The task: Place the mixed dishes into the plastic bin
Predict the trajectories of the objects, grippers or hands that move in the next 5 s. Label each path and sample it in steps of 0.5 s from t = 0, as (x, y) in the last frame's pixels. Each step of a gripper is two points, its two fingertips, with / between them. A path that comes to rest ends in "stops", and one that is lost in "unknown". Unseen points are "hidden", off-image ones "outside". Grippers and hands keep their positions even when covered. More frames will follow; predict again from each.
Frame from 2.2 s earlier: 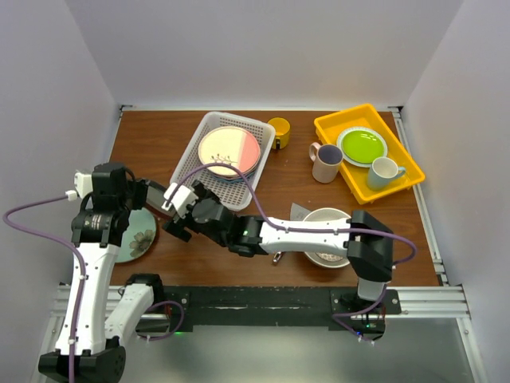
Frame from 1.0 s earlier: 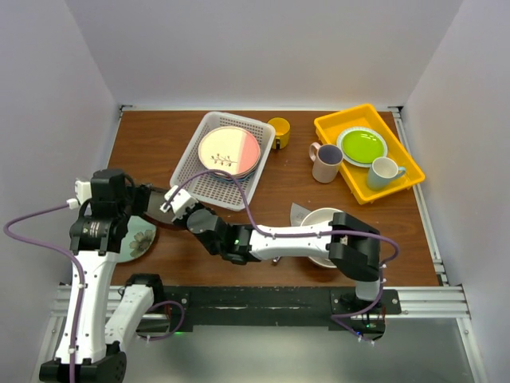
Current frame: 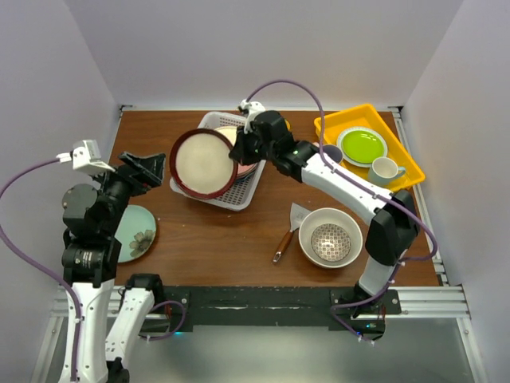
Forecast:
cream plate with dark red rim: (203, 164) (216, 144) (224, 143) (225, 145) stops
robot's left gripper: (139, 160)/(163, 153) (146, 178)/(172, 176) (153, 186)/(179, 184) (153, 185)/(179, 183) (154, 186)/(179, 185) (154, 186)/(179, 185) (155, 187)/(180, 185) (150, 191)/(175, 185) (141, 211)/(162, 200) (143, 219)/(155, 214) (144, 222)/(153, 219)
robot's right gripper: (231, 154)/(232, 154) (243, 140)/(243, 140) (249, 144)/(249, 144) (246, 144)/(250, 146) (243, 143)/(252, 147) (246, 143)/(257, 146) (246, 130)/(258, 130) (249, 156)/(258, 138) (257, 172)/(263, 149) stops

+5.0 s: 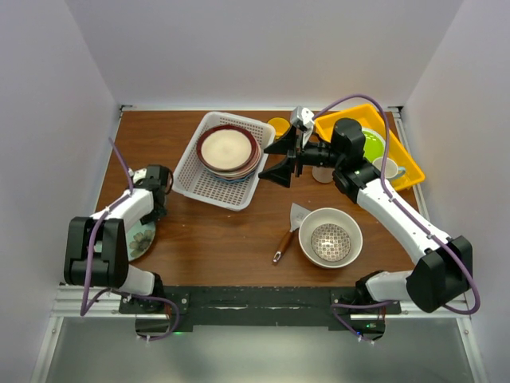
mint green flower plate: (126, 234) (124, 234) (123, 234) (125, 228) (129, 214) (133, 196) (155, 174) (182, 161) (208, 161) (222, 162) (236, 164)
robot's left gripper: (144, 222)/(153, 218) (145, 222)/(152, 219) (142, 220)/(148, 218) (138, 206)/(138, 206) (134, 193)/(134, 193) (132, 176)/(132, 176) (156, 166)/(157, 166) (181, 161)/(181, 161) (210, 163)/(210, 163) (238, 169)/(238, 169) (251, 173)/(252, 173)
robot's right gripper: (259, 174)/(264, 151) (259, 174)/(264, 151) (259, 173)/(265, 150) (261, 173)/(265, 150) (263, 171)/(268, 149) (264, 171)/(269, 149) (264, 173)/(268, 150) (263, 173)/(267, 152) (237, 136)/(251, 130) (240, 143)/(263, 145) (247, 156)/(263, 158)

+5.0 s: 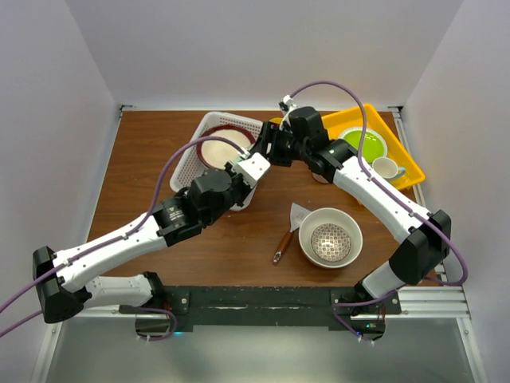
mint green flower plate: (237, 164) (225, 162) (239, 169) (231, 157) (226, 144) stops
robot's left gripper: (251, 173)/(252, 173) (254, 174)/(260, 179) (198, 154)/(227, 169) (175, 179)/(205, 188) (160, 182)/(192, 188) (160, 183)/(192, 189) (160, 183)/(192, 189) (161, 183)/(193, 189) (162, 183)/(194, 190) (170, 182)/(201, 190) (190, 186)/(217, 197)
robot's right gripper: (247, 156)/(263, 159) (252, 156)/(253, 157) (260, 158)/(260, 158) (251, 145)/(252, 146) (246, 133)/(246, 133) (243, 134)/(246, 135) (241, 131)/(250, 134) (248, 135)/(258, 136) (254, 134)/(270, 128) (276, 153)/(290, 128) (307, 177)/(321, 152)

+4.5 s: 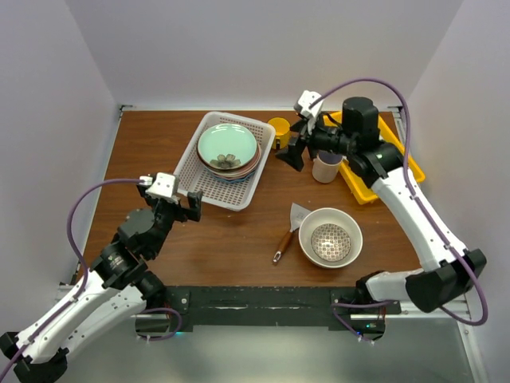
small patterned bowl: (330, 243) (330, 243) (330, 243) (330, 243) (330, 243) (330, 243) (330, 243) (330, 243) (334, 244) (326, 242) (310, 226)
robot's left gripper: (170, 182)/(201, 190) (190, 186)/(217, 197) (220, 193)/(241, 204) (251, 206)/(269, 217) (284, 211)/(303, 225) (313, 214)/(330, 225) (313, 218)/(327, 227) (315, 228)/(321, 233) (321, 230)/(322, 231) (314, 227)/(315, 228) (297, 211)/(298, 212)
robot's right gripper: (276, 153)/(290, 128) (307, 177)/(321, 152) (320, 186)/(335, 163) (325, 184)/(342, 163) (331, 176)/(352, 160) stops

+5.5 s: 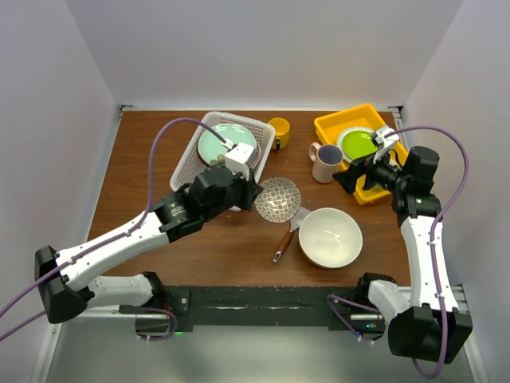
small patterned bowl: (277, 199) (248, 184) (235, 177) (226, 174) (224, 173) (226, 173) (229, 175) (233, 184) stops
robot's left gripper: (261, 187)/(262, 187) (231, 174)/(232, 174) (216, 168)/(218, 169) (208, 167)/(209, 168) (206, 166)/(208, 167) (208, 166)/(209, 166) (212, 168)/(213, 168) (217, 179)/(218, 180) (217, 183)/(218, 183) (208, 178)/(225, 179) (193, 165)/(217, 168)

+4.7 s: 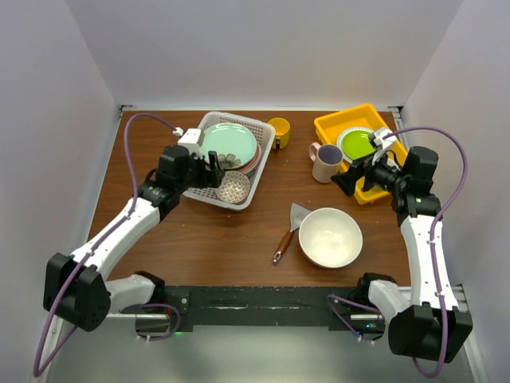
large white bowl: (331, 238) (331, 238) (331, 238) (331, 238) (331, 238) (331, 238) (331, 238) (331, 238) (331, 240) (329, 235) (322, 221)
robot's left gripper: (201, 170)/(223, 173) (183, 163)/(210, 170) (175, 172)/(204, 179) (173, 172)/(202, 180) (173, 172)/(202, 180) (173, 173)/(202, 181) (173, 173)/(202, 181) (173, 173)/(202, 181) (176, 173)/(204, 182) (193, 176)/(218, 189) (216, 186)/(234, 199)
robot's right gripper: (332, 176)/(353, 161) (331, 180)/(349, 163) (328, 193)/(343, 171) (329, 201)/(338, 176) (334, 206)/(342, 180) (337, 209)/(344, 183) (335, 211)/(341, 185) (329, 221)/(332, 196) (327, 223)/(327, 209) (326, 221)/(326, 219) (321, 202)/(322, 200)

